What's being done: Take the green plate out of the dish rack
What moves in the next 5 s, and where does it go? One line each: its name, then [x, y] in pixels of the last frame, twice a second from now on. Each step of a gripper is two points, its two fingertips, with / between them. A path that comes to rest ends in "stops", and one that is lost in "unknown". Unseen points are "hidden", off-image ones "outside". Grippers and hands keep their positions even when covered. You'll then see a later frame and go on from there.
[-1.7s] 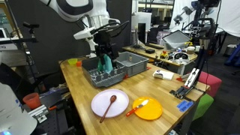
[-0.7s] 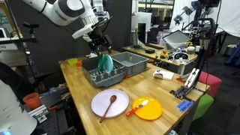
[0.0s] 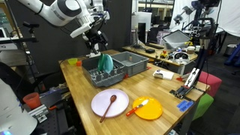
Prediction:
gripper: [108, 50]/[97, 54] [102, 49]/[93, 53] [102, 50]/[93, 53] [101, 51]/[92, 53] [102, 51]/[93, 55] [101, 52]/[93, 56] [101, 52]/[93, 56] [102, 52]/[95, 56] [102, 56]/[95, 60] [103, 57]/[96, 61] [102, 58]/[98, 60]

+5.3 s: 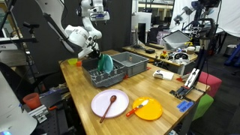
gripper: [101, 59]/[100, 59] [101, 57]/[101, 57] [101, 56]/[101, 56] [101, 56]/[99, 57] [100, 52]/[95, 55] [102, 52]/[95, 56] [104, 55]/[97, 59] [105, 58]/[99, 61] [105, 59]/[102, 60] [105, 59]/[104, 59] [105, 59]/[104, 59]

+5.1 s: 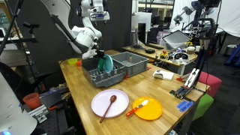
green plate: [102, 63] [101, 62] [101, 58] [104, 53] [106, 47] [111, 45] [114, 43] [114, 43] [119, 46] [126, 54] [132, 61]
gripper: [105, 59]/[104, 59] [105, 58]/[104, 58] [104, 55]/[104, 55] [106, 52]/[105, 52] [109, 46]/[109, 46] [113, 46]/[113, 46] [115, 45]/[115, 45] [115, 45]/[115, 45] [120, 47]/[120, 47] [125, 57]/[125, 57] [128, 67]/[128, 67]

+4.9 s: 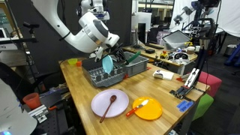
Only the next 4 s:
green plate: [132, 59] [135, 66] [134, 66] [133, 72] [144, 71] [147, 76] [144, 80] [142, 83] [142, 84]
gripper: [128, 64]/[128, 64] [129, 72]/[129, 71] [129, 72]/[129, 72] [125, 79]/[126, 78] [137, 76]/[137, 75] [140, 80]/[140, 80] [137, 85]/[137, 84] [136, 87]/[136, 86] [135, 88]/[136, 86]

